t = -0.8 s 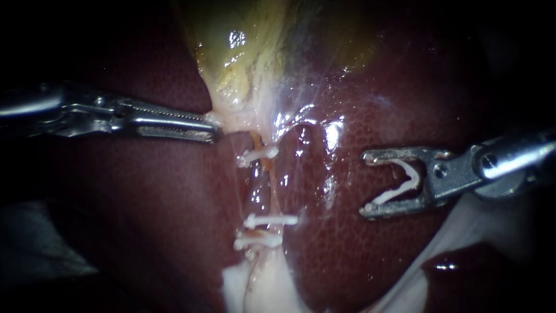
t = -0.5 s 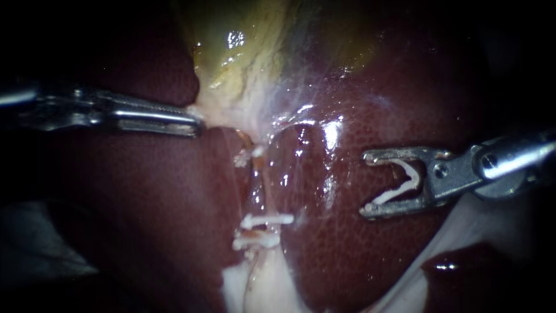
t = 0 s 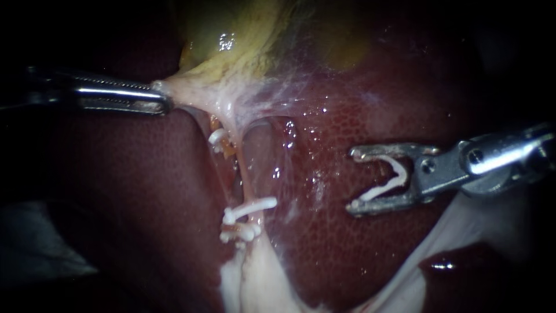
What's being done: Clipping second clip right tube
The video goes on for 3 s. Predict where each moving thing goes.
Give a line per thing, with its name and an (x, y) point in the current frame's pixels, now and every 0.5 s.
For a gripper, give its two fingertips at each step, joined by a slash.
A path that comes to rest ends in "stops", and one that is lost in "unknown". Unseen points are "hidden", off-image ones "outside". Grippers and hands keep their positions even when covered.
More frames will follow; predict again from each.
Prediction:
white surgical clip: (385, 178) (323, 178) (288, 192) (254, 206) (246, 211) (250, 212) (254, 212)
right gripper: (351, 152)/(348, 208) (295, 159)/(289, 206) (260, 178)/(256, 219) (225, 196)/(223, 232) (215, 206)/(216, 238) (217, 211)/(219, 232) (220, 215)/(222, 225)

